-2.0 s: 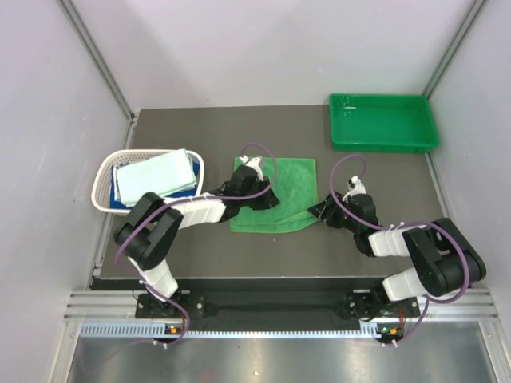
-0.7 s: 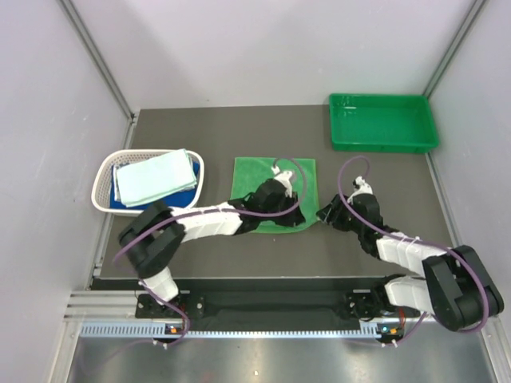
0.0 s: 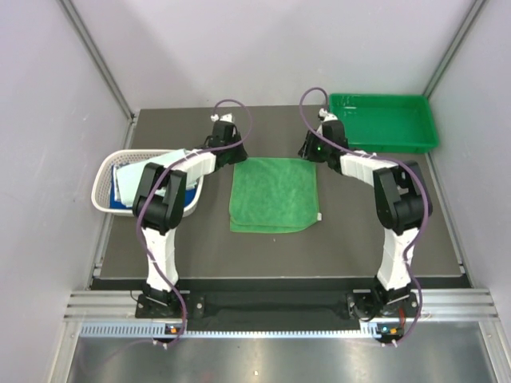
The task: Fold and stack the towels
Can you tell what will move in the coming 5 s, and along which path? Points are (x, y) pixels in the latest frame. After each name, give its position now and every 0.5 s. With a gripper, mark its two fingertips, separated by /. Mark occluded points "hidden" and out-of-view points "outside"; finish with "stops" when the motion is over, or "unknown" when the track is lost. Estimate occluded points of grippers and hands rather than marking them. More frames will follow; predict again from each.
green towel: (274, 195) (274, 195) (274, 195) (274, 195) (274, 195) (274, 195) (276, 190) (280, 183) (282, 186) (279, 204) (275, 199)
robot's left gripper: (243, 157)/(247, 156) (237, 158)/(241, 157) (231, 158)/(242, 155) (228, 163)/(238, 161) (231, 162)/(239, 159) (236, 161)/(239, 160) (237, 161)/(237, 161) (234, 147)/(234, 147) (229, 165)/(229, 165) (231, 171)/(231, 171) (238, 157)/(238, 157)
robot's right gripper: (300, 153)/(306, 154) (308, 157)/(314, 158) (310, 155)/(318, 156) (310, 158)/(319, 159) (309, 160)/(316, 161) (310, 161)/(312, 161) (312, 158)/(312, 158) (324, 141)/(324, 141) (342, 157)/(342, 157) (330, 166)/(330, 166) (311, 153)/(313, 153)

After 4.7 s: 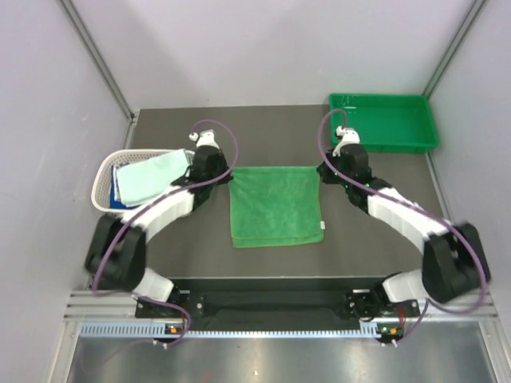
green towel: (276, 206) (274, 192) stops
robot's left gripper: (229, 170)/(229, 170) (232, 152)/(239, 150) (225, 167)/(235, 163) (235, 210)/(244, 208) (232, 218)/(240, 215) (231, 223)/(240, 219) (227, 223)/(236, 220) (226, 218)/(234, 215) (225, 215)/(233, 213) (226, 216)/(231, 215) (228, 210)/(228, 210)
robot's right gripper: (320, 168)/(320, 168) (309, 143)/(317, 144) (318, 161)/(325, 162) (312, 209)/(317, 209) (310, 217)/(315, 217) (310, 219)/(317, 220) (312, 220)/(316, 220) stops

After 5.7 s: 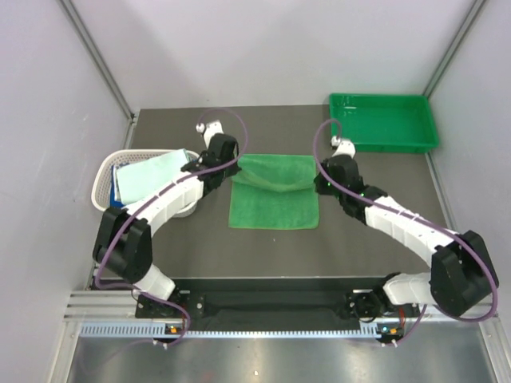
green towel: (275, 191) (275, 169) (275, 167) (275, 169) (275, 172) (275, 175) (275, 180) (275, 186) (275, 192) stops
robot's left gripper: (232, 165)/(232, 165) (230, 110)/(230, 110) (232, 101)/(232, 101) (228, 106)/(228, 106) (227, 116)/(227, 116) (224, 119)/(224, 119) (223, 130)/(223, 130) (224, 148)/(224, 148) (225, 167)/(225, 167) (227, 184)/(227, 184) (225, 208)/(225, 208)
robot's right gripper: (317, 180)/(317, 180) (322, 109)/(322, 109) (323, 105)/(323, 105) (327, 112)/(327, 112) (330, 122)/(330, 122) (332, 128)/(332, 128) (330, 139)/(330, 139) (331, 153)/(331, 153) (330, 171)/(330, 171) (326, 189)/(326, 189) (320, 214)/(320, 214)

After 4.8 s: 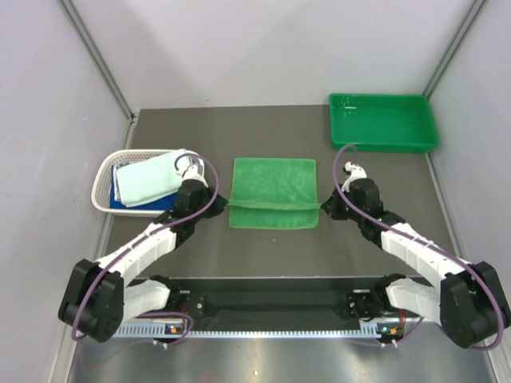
robot's left gripper: (226, 201)/(226, 201) (222, 221)/(229, 219) (230, 173)/(241, 170) (229, 154)/(239, 153) (229, 155)/(240, 153) (226, 154)/(239, 152) (229, 160)/(239, 157) (232, 160)/(240, 159) (237, 159)/(237, 159) stops
robot's right gripper: (322, 206)/(322, 206) (318, 226)/(324, 226) (312, 182)/(321, 182) (309, 154)/(318, 154) (310, 159)/(320, 159) (315, 154)/(326, 154) (311, 164)/(321, 164) (309, 163)/(317, 163) (311, 162)/(312, 162) (314, 160)/(314, 160) (320, 166)/(320, 166)

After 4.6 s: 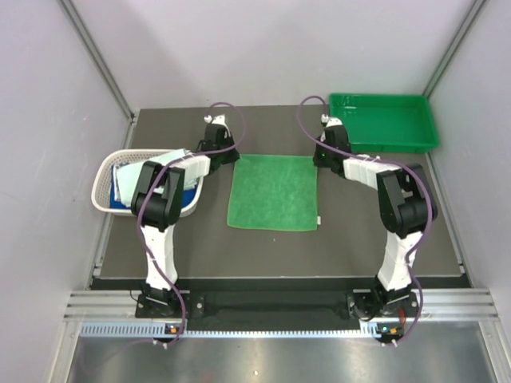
green towel: (274, 193) (274, 197) (273, 203) (273, 207) stops
robot's left gripper: (237, 155)/(237, 155) (234, 159)/(234, 159) (228, 183)/(228, 183) (229, 192)/(229, 192) (230, 200)/(231, 200) (226, 195)/(230, 194) (232, 210)/(239, 209) (227, 217)/(237, 215) (232, 216)/(232, 216) (230, 208)/(230, 208) (228, 216)/(228, 216)
robot's right gripper: (314, 159)/(314, 159) (320, 168)/(320, 168) (316, 192)/(316, 192) (320, 196)/(320, 196) (320, 209)/(321, 209) (321, 211)/(326, 211) (313, 220)/(318, 220) (315, 224)/(319, 224) (319, 225)/(320, 225) (316, 222)/(327, 222) (318, 225)/(320, 225)

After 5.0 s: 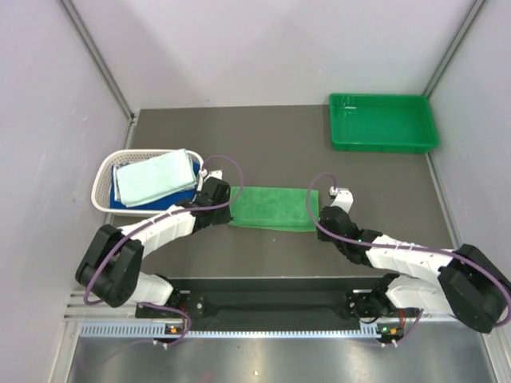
green towel: (274, 209) (274, 209) (273, 209) (275, 210) (277, 210) (266, 204) (241, 188) (216, 167) (203, 158) (180, 166) (170, 175)
robot's left gripper: (228, 217)/(228, 217) (225, 216)/(232, 215) (219, 205)/(234, 203) (222, 208)/(239, 204) (242, 200)/(247, 199) (240, 198)/(240, 198) (218, 159)/(218, 159) (196, 134)/(197, 134) (181, 121)/(182, 121) (141, 140)/(141, 140) (127, 188)/(131, 187)
robot's right gripper: (318, 225)/(320, 225) (309, 209)/(312, 209) (312, 226)/(314, 226) (312, 227)/(314, 227) (312, 227)/(315, 227) (308, 216)/(319, 216) (304, 200)/(316, 198) (296, 192)/(308, 190) (292, 185)/(303, 183) (290, 182)/(300, 180) (284, 190)/(294, 188)

